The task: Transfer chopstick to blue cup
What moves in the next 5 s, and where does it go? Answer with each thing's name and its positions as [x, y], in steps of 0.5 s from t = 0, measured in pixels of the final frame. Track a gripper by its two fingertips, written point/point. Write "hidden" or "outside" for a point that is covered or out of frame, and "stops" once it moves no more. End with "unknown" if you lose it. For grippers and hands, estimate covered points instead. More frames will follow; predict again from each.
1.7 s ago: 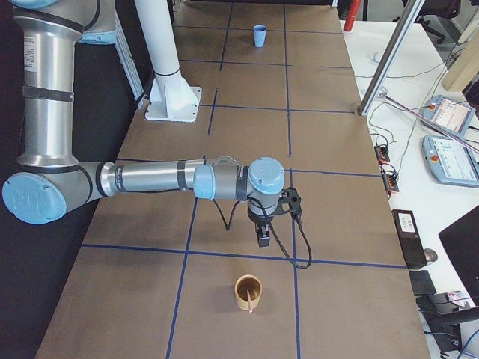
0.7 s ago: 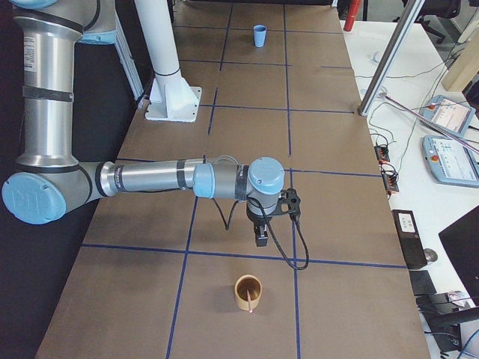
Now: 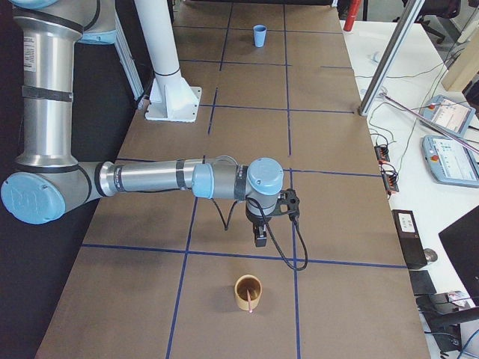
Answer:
blue cup: [260, 36] [260, 36] [260, 36] [260, 36] [260, 36] [260, 34] [264, 49] [265, 64] [261, 77] [257, 91] [254, 99]
right gripper: outside [269, 17]/[269, 15] [267, 20]/[267, 18] [263, 25]/[263, 22] [259, 29]/[259, 27] [260, 28]/[260, 26] [263, 41]/[263, 39] [265, 56]/[265, 53] [260, 70]/[260, 67] [256, 84]/[256, 81] [254, 89]/[254, 86]

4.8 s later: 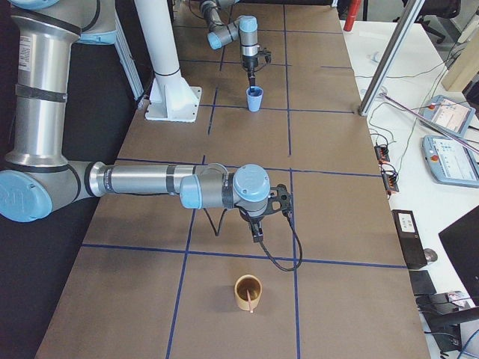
tan wooden cup: [248, 292] [248, 292] [248, 292] [248, 292] [248, 292] hidden hidden hidden hidden hidden [240, 300]
pink chopstick: [249, 301] [249, 301] [249, 301] [249, 301] [249, 301] hidden hidden hidden hidden hidden [259, 298]
left gripper: [258, 242]/[258, 237] [253, 263]/[253, 258] [247, 285]/[248, 278] [242, 307]/[243, 299] [234, 321]/[238, 312] [234, 324]/[239, 316] [235, 324]/[240, 319] [238, 324]/[243, 319] [245, 319]/[249, 314] [252, 314]/[255, 308] [255, 309]/[258, 302]
right gripper: [253, 92]/[253, 89] [255, 84]/[255, 81] [256, 76]/[256, 73] [258, 67]/[258, 64] [258, 67]/[258, 64] [258, 66]/[258, 63] stops

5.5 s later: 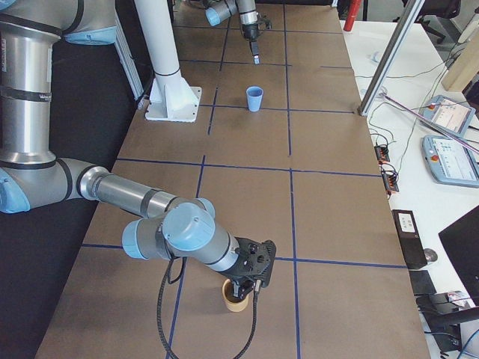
pink chopstick: hidden hidden hidden [282, 87] [271, 82] [261, 79] [258, 83] [259, 88] [260, 93] stops
left gripper: [237, 298]/[239, 293] [253, 230]/[255, 226] [269, 162]/[270, 158] [285, 94]/[285, 91] [273, 80]/[275, 78] [260, 76]/[263, 74] [255, 85]/[259, 83] [257, 90]/[262, 88] [259, 100]/[265, 99] [270, 149]/[275, 147] [280, 197]/[284, 194]
right gripper: [257, 63]/[257, 60] [258, 59]/[258, 56] [260, 55]/[260, 52] [261, 51]/[261, 48] [263, 48]/[263, 45] [268, 42]/[267, 40] [283, 32]/[282, 30] [289, 28]/[288, 26] [294, 25]/[293, 22] outside outside

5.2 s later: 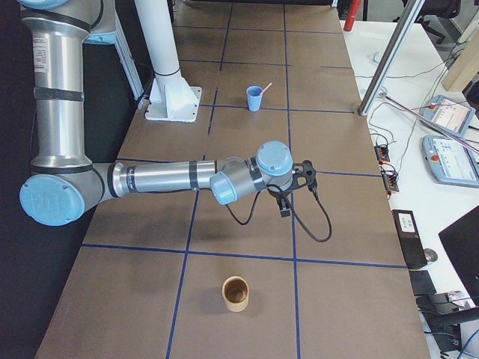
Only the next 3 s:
left gripper: [284, 217]/[288, 215] [279, 237]/[283, 234] [273, 256]/[278, 252] [266, 267]/[271, 263] [260, 268]/[264, 264] [253, 269]/[257, 265] [250, 270]/[254, 266]

